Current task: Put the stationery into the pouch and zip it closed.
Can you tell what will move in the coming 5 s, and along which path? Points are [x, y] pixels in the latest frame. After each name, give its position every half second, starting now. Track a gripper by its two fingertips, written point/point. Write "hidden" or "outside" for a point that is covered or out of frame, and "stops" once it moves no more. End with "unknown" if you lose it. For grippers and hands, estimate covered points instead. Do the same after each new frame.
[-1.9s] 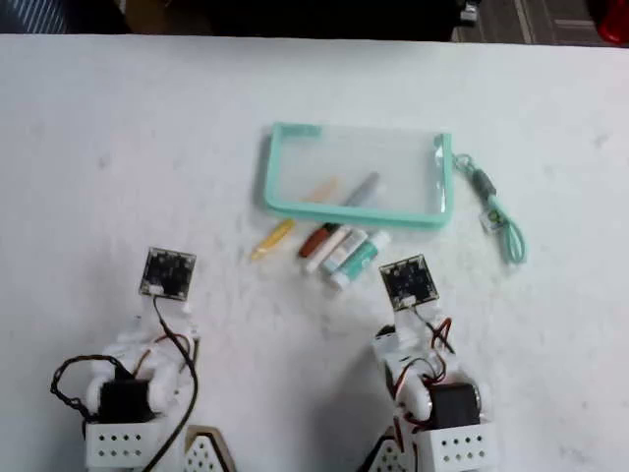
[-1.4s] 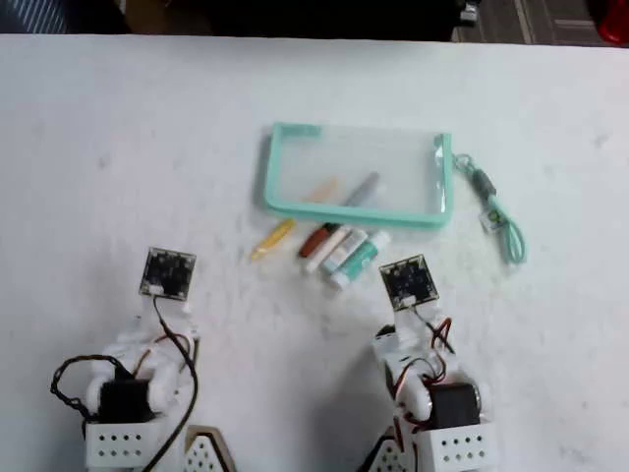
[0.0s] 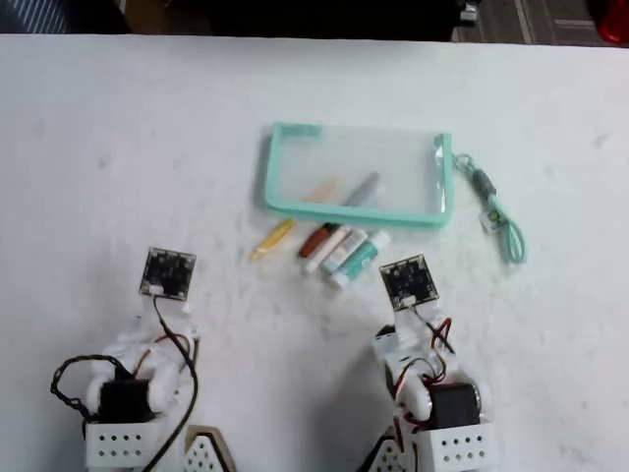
left gripper: [165, 313]/[172, 314] [165, 313]/[172, 314] [166, 313]/[173, 314] [166, 313]/[173, 314] [166, 312]/[173, 313] [166, 311]/[173, 312] [165, 302]/[172, 303] [160, 263]/[167, 264] [172, 203]/[179, 203] [209, 186]/[216, 188] [223, 202]/[230, 204]
right gripper: [399, 317]/[407, 315] [399, 317]/[407, 315] [398, 317]/[406, 315] [386, 312]/[394, 310] [378, 313]/[386, 310] [379, 318]/[387, 315] [379, 321]/[387, 318] [379, 321]/[387, 318] [379, 321]/[387, 318] [385, 308]/[394, 305] [404, 264]/[415, 262]

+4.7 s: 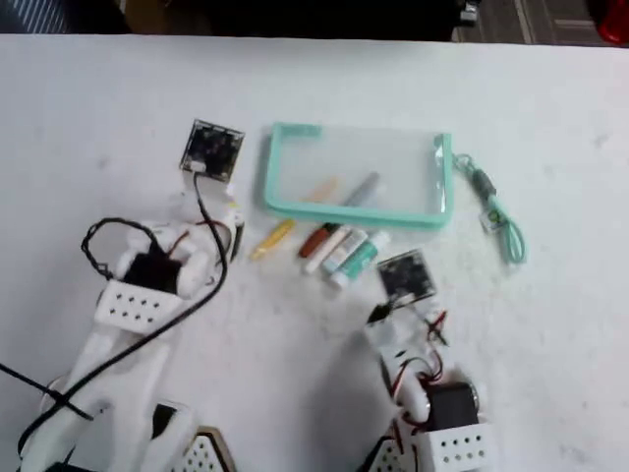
right gripper: [390, 295]/[400, 292] [414, 243]/[426, 242] [417, 220]/[426, 217] [407, 221]/[416, 218] [408, 208]/[417, 204] [431, 174]/[442, 170] [452, 157]/[467, 153] [457, 159]/[474, 156] [462, 162]/[482, 160] [461, 164]/[477, 162] [460, 165]/[470, 162]

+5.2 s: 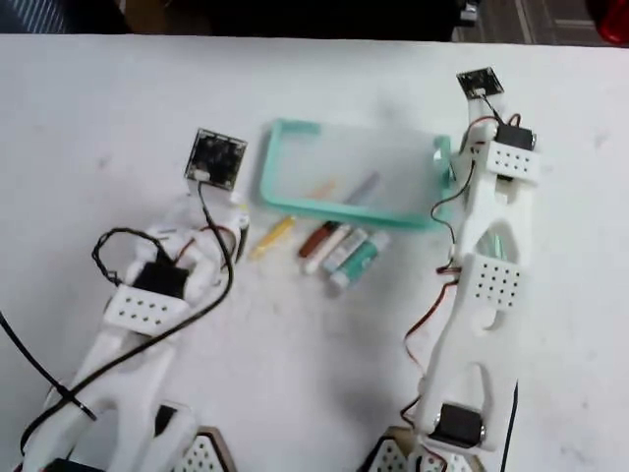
clear pouch with mint zipper: [357, 174] [356, 175] [360, 167] [359, 154] [352, 140] [346, 130] [339, 153] [342, 198] [342, 211] [333, 231] [330, 263]
left gripper: [226, 206]/[234, 207] [226, 206]/[234, 207] [229, 206]/[238, 207] [230, 206]/[240, 207] [224, 200]/[244, 204] [208, 187]/[254, 197] [186, 184]/[240, 192] [216, 214]/[270, 233] [196, 237]/[256, 263] [156, 228]/[220, 245] [140, 206]/[201, 213]
right gripper: [461, 165]/[469, 162] [459, 149]/[467, 147] [466, 119]/[474, 117] [460, 86]/[468, 83] [434, 58]/[442, 55] [401, 37]/[409, 33] [371, 52]/[381, 48] [366, 100]/[376, 95] [369, 119]/[379, 114] [357, 128]/[368, 121] [337, 142]/[351, 133]

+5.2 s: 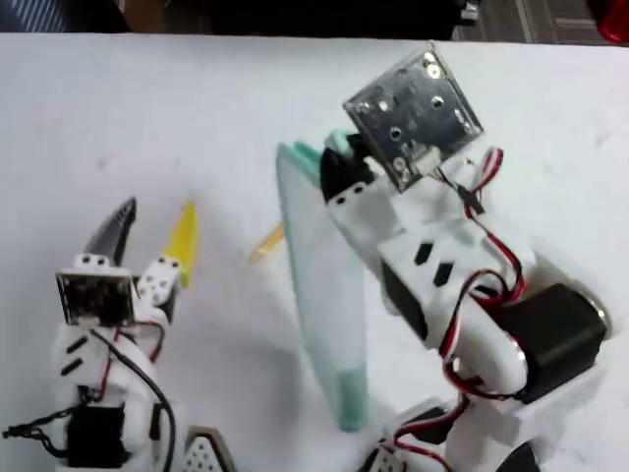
clear pouch with mint zipper: [329, 275] [292, 231] [286, 270] [298, 302] [294, 292] [286, 286] [293, 279] [287, 275] [266, 242] [239, 230] [212, 235]
brown and black pen: hidden hidden hidden [339, 215] [339, 215] [339, 215] [339, 215] [339, 215] [329, 199] [328, 197] [335, 208]
left gripper: [134, 197]/[193, 201] [162, 215]/[225, 230] [188, 211]/[243, 236] [207, 203]/[257, 235] [200, 192]/[252, 214] [183, 200]/[239, 212] [179, 236]/[243, 261] [213, 254]/[283, 306] [207, 244]/[280, 277] [201, 238]/[277, 260] [179, 235]/[261, 252]
right gripper: [329, 147]/[344, 138] [311, 158]/[328, 147] [278, 198]/[292, 185] [252, 236]/[264, 222] [233, 259]/[241, 246] [235, 253]/[242, 241] [251, 230]/[259, 219] [254, 241]/[261, 229] [266, 250]/[277, 234] [274, 254]/[286, 237] [269, 250]/[280, 233]

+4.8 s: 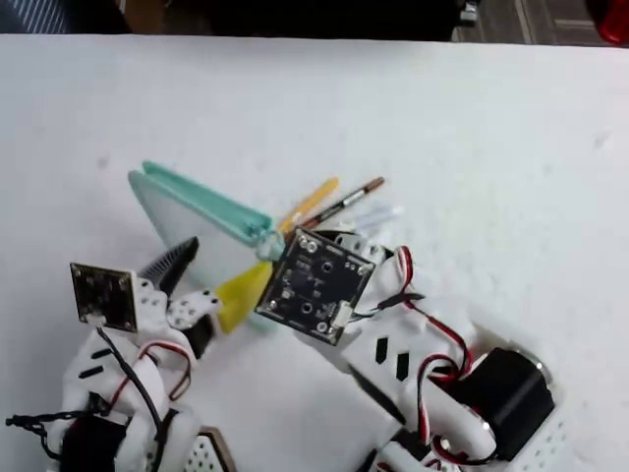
clear pouch with mint zipper: [216, 244] [206, 221] [232, 222] [213, 224] [207, 224] [214, 219] [244, 204] [251, 229] [247, 239] [254, 237] [255, 228]
left gripper: [198, 237]/[274, 260] [152, 233]/[242, 241] [111, 233]/[200, 226] [127, 238]/[213, 248] [174, 234]/[233, 262] [188, 229]/[220, 241] [180, 233]/[219, 235] [166, 229]/[230, 249] [175, 222]/[246, 263] [215, 231]/[259, 271] [226, 234]/[253, 258]
right gripper: [273, 253]/[285, 237] [261, 245]/[273, 227] [246, 245]/[258, 230] [218, 242]/[228, 228] [211, 234]/[221, 220] [216, 232]/[226, 218] [228, 221]/[237, 208] [227, 229]/[237, 216] [227, 241]/[237, 228] [240, 252]/[249, 240] [243, 255]/[253, 242]

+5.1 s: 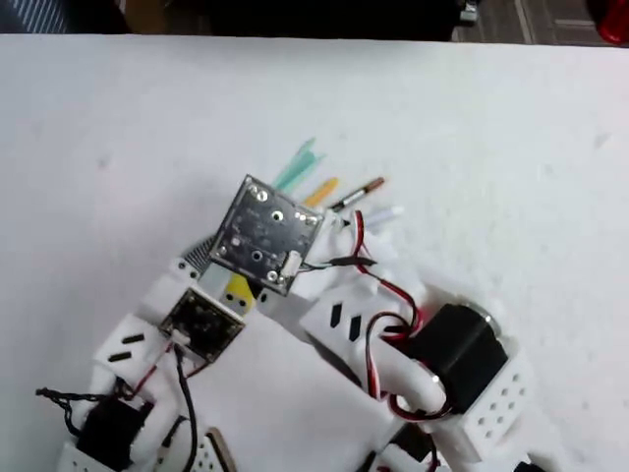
left gripper: [226, 234]/[251, 255] [226, 238]/[245, 252] [222, 240]/[242, 250] [223, 240]/[242, 251] [222, 239]/[241, 249] [220, 238]/[240, 247] stops
right gripper: [243, 255]/[253, 242] [246, 241]/[255, 228] [244, 237]/[254, 224] [244, 238]/[254, 225] [243, 237]/[253, 224] [246, 230]/[256, 218] [267, 203]/[277, 192] [278, 176]/[288, 167] [282, 151]/[292, 143] [289, 133]/[299, 125] [297, 121]/[307, 113]

